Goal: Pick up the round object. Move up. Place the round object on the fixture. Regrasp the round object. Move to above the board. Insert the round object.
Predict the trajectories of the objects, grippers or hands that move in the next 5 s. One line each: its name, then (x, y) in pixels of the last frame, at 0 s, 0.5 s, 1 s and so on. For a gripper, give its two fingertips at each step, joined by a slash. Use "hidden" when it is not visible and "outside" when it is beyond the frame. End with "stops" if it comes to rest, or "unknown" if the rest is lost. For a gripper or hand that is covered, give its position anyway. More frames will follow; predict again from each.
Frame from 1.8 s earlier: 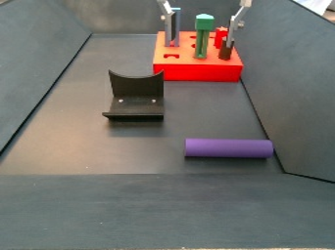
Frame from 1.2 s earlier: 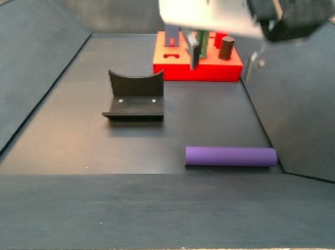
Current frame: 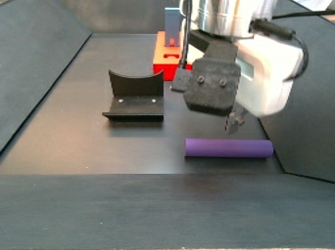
purple cylinder: (229, 148) (230, 152) (230, 153) (229, 152) (229, 151) (229, 151) (227, 145) (226, 141) (225, 140) (225, 135) (229, 120)
gripper: (202, 104)/(229, 130) (208, 115)/(230, 145) (216, 121)/(232, 155) (220, 125)/(233, 159) (220, 124)/(232, 157) (221, 127)/(232, 160) (221, 130)/(231, 163) (223, 139)/(229, 153) (222, 139)/(227, 154) (221, 132)/(227, 147) (225, 118)/(231, 133)

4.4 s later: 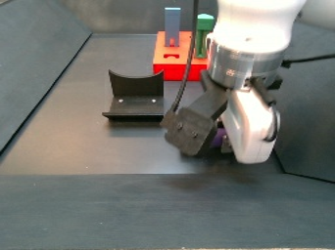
purple cylinder: (224, 138) (228, 123) (232, 108) (238, 86) (245, 64) (222, 37) (186, 16) (164, 10) (149, 17) (134, 23) (134, 27)
gripper: (221, 134)/(226, 149) (225, 120)/(231, 135) (227, 107)/(234, 122) (232, 91)/(239, 106) (238, 69)/(247, 84) (216, 38)/(227, 49) (183, 21)/(197, 28) (159, 14)/(176, 19) (139, 21)/(159, 26) (123, 22)/(144, 26) (124, 21)/(144, 22)

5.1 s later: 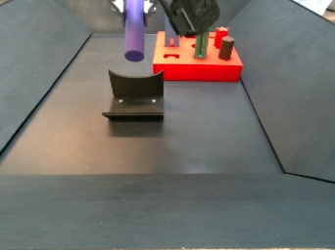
purple cylinder: (135, 27) (138, 56) (135, 79) (136, 79) stops
gripper: (124, 22)/(145, 23) (128, 52)/(146, 51) (127, 78)/(143, 78) (119, 79)/(150, 79) (111, 60)/(151, 61) (106, 32)/(150, 33) outside outside outside outside outside

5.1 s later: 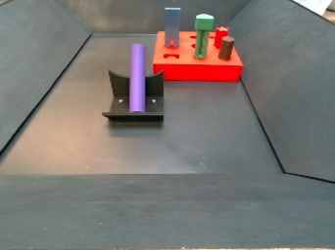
purple cylinder: (138, 78) (138, 78) (138, 78) (137, 77) (136, 75) (131, 52) (124, 20) (120, 5) hidden hidden hidden
gripper: outside outside (114, 23)/(156, 18) (117, 52)/(155, 49) (129, 66)/(145, 64) (122, 40)/(140, 39) (115, 3)/(136, 2) outside outside outside outside

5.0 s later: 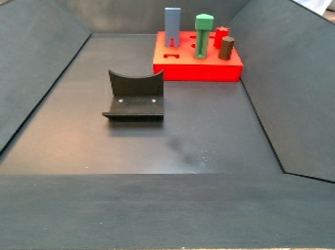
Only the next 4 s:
purple cylinder: hidden hidden hidden hidden (193, 11) (197, 17) (200, 22) (200, 26) (199, 30)
gripper: outside outside outside outside outside outside (195, 2)/(209, 2) (195, 9)/(208, 10) (190, 21)/(204, 22)

